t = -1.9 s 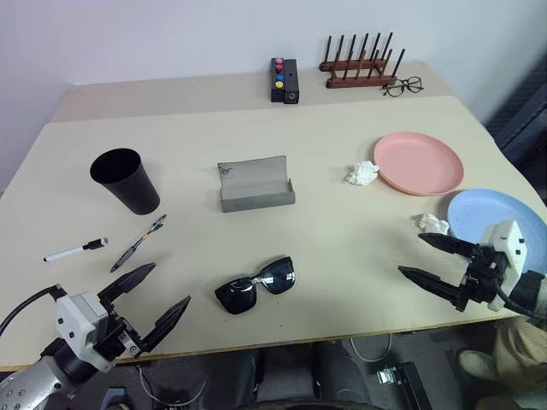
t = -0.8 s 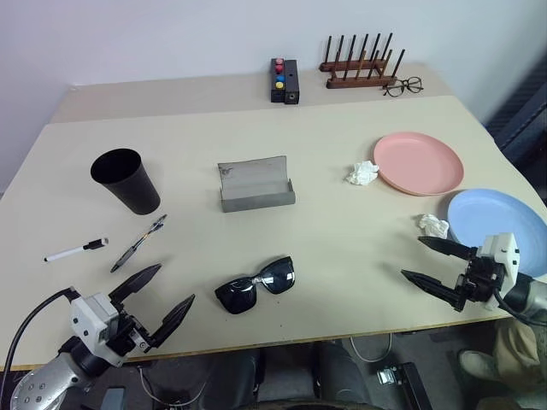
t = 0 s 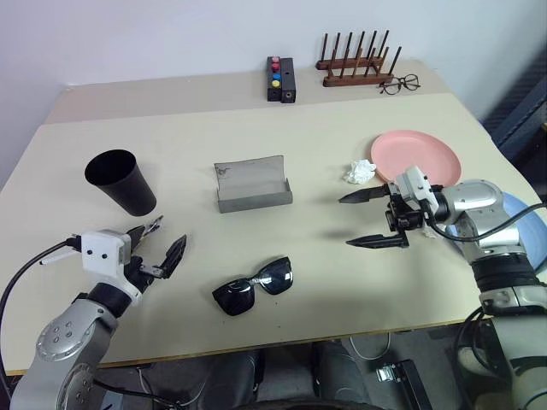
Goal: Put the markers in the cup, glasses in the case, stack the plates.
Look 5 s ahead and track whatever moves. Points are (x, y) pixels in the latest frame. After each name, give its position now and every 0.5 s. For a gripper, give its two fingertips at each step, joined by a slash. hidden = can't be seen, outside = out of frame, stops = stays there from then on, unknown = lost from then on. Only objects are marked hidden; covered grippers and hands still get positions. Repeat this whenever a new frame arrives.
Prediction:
clear and black pen: (136, 244) (131, 247) (131, 247) (131, 247) (136, 248) (147, 255) (152, 264) (151, 172) (115, 139) (70, 127) (37, 119)
white marker with black cap: (73, 252) (67, 257) (67, 257) (67, 257) hidden hidden (60, 263) hidden hidden hidden (62, 262)
left gripper: (144, 225)/(186, 235) (139, 225)/(180, 241) (128, 235)/(169, 249) (108, 244)/(146, 258) (117, 240)/(145, 256) (144, 252)/(152, 258) (152, 263)/(155, 267) (151, 175)/(156, 177) (115, 143)/(122, 144) (71, 131)/(78, 131) (38, 123)/(46, 122)
right gripper: (338, 201)/(345, 243) (315, 186)/(322, 228) (304, 183)/(309, 225) (305, 186)/(309, 227) (305, 186)/(309, 229) (306, 183)/(309, 227) (306, 180)/(308, 223) (305, 179)/(306, 221) (299, 168)/(299, 211) (292, 155)/(291, 198) (287, 144)/(285, 187)

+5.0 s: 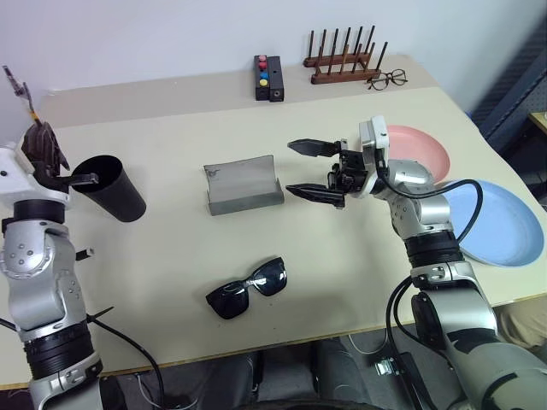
clear and black pen: (37, 119) (61, 120) (112, 188) stops
left gripper: (38, 123)/(46, 122) (60, 122)/(68, 122) (38, 131)/(95, 126) (25, 177)/(73, 195) (8, 224)/(40, 248) (26, 254)/(50, 285) (45, 251)/(63, 282) (52, 252)/(65, 285) (58, 254)/(68, 283) (76, 258)/(82, 267) (80, 259)/(85, 264)
right gripper: (287, 144)/(285, 187) (291, 144)/(288, 186) (291, 144)/(288, 186) (285, 153)/(285, 196) (285, 158)/(285, 200) (287, 161)/(286, 201) (287, 162)/(285, 203) (288, 164)/(286, 205) (293, 166)/(290, 207) (299, 189)/(303, 232) (297, 202)/(309, 247)

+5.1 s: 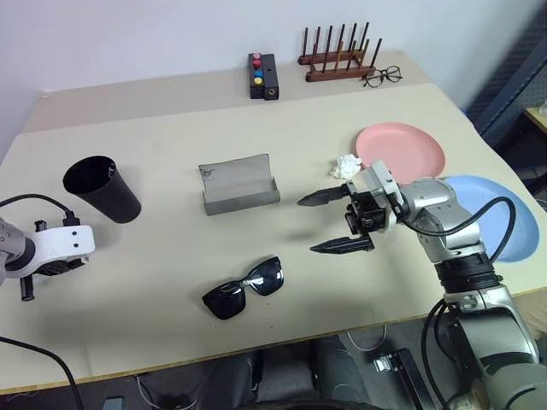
white marker with black cap: hidden (105, 242) (110, 173) (98, 83) (12, 77) (46, 132) (62, 149) (73, 158) (92, 178) hidden hidden
left gripper: (80, 260)/(85, 264) (109, 232)/(114, 239) (110, 162)/(116, 168) (94, 73)/(101, 76) (0, 56)/(5, 60) (38, 121)/(46, 122) (55, 140)/(63, 140) (63, 148)/(72, 148) (49, 154)/(88, 151) (80, 141)/(135, 144) (167, 135)/(198, 156)
right gripper: (297, 203)/(309, 249) (292, 203)/(304, 248) (295, 193)/(303, 236) (298, 181)/(302, 221) (297, 177)/(301, 217) (289, 171)/(294, 211) (287, 159)/(290, 200) (285, 150)/(285, 191) (283, 144)/(283, 186) (292, 141)/(287, 181) (311, 141)/(299, 178)

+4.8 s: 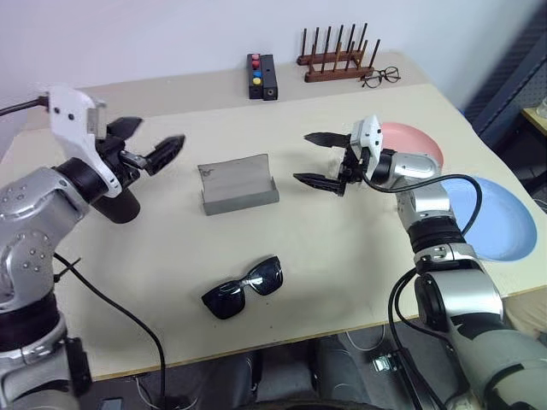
gray glasses case: (239, 185) (239, 185) (236, 187) (234, 188) (234, 188) (234, 189) (234, 192) (234, 196) (243, 198) (252, 199) (258, 209)
left gripper: (143, 119)/(185, 135) (203, 159)/(218, 188) (217, 167)/(226, 198) (226, 167)/(233, 200) (231, 174)/(233, 207) (233, 186)/(235, 216) (233, 199)/(238, 221) (232, 210)/(240, 229) (238, 212)/(246, 228) (244, 214)/(251, 226) (250, 225)/(257, 237)
right gripper: (303, 137)/(293, 175) (323, 149)/(308, 182) (330, 150)/(312, 183) (330, 148)/(312, 180) (328, 145)/(309, 178) (327, 145)/(309, 178) (328, 146)/(310, 179) (329, 147)/(311, 179) (329, 147)/(312, 179) (330, 147)/(312, 179) (335, 147)/(317, 179)

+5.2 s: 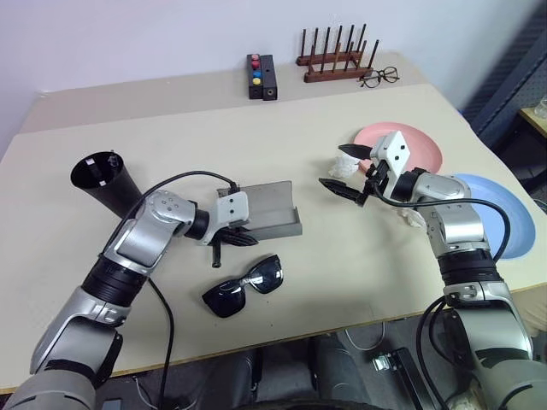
gray glasses case: (259, 213) (272, 206) (281, 200) stops
black sunglasses: (243, 286) (246, 284) (246, 284) (246, 284) (246, 284) (246, 284) (248, 284) (251, 284) (255, 272) (259, 246) (265, 179)
left gripper: (252, 231)/(258, 243) (264, 224)/(271, 236) (273, 217)/(280, 229) (281, 208)/(286, 233) (274, 212)/(277, 242) (247, 233)/(248, 267) (245, 255)/(246, 289) (256, 263)/(256, 296) (258, 265)/(261, 273) (261, 241)/(264, 250) (267, 174)/(270, 182)
right gripper: (338, 147)/(319, 179) (340, 147)/(320, 179) (342, 148)/(321, 179) (342, 147)/(322, 179) (346, 148)/(326, 179) (355, 150)/(334, 181) (359, 158)/(339, 190) (362, 163)/(341, 194) (364, 163)/(343, 193) (365, 160)/(344, 191) (368, 152)/(344, 183)

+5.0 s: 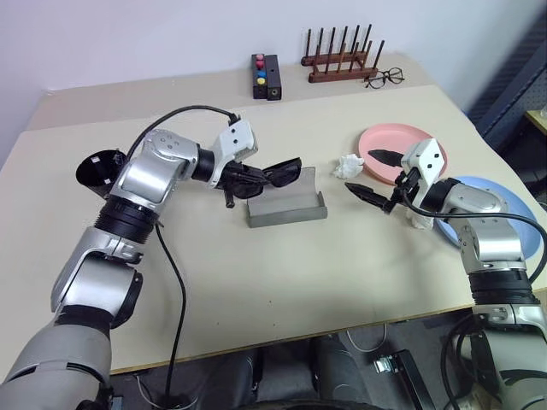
gray glasses case: (285, 197) (286, 199) (287, 201) (289, 204) (287, 204) (287, 204) (289, 210) (291, 217) (294, 227) (297, 235) (297, 235)
black sunglasses: (265, 179) (275, 184) (285, 190) (291, 208) (291, 207) (288, 208) (290, 217) hidden hidden hidden hidden
left gripper: (267, 174)/(270, 182) (277, 180)/(280, 187) (287, 185)/(291, 193) (292, 205)/(295, 213) (293, 203)/(296, 211) (288, 202)/(291, 209) (281, 187)/(285, 219) (281, 182)/(284, 208) (279, 202)/(281, 219) (279, 221)/(279, 231) (283, 184)/(286, 195)
right gripper: (368, 152)/(344, 183) (369, 154)/(345, 184) (370, 155)/(346, 186) (374, 179)/(356, 212) (412, 208)/(407, 250) (415, 209)/(409, 253) (415, 206)/(407, 249) (413, 203)/(403, 245) (412, 202)/(400, 244) (410, 202)/(397, 243) (415, 197)/(397, 235)

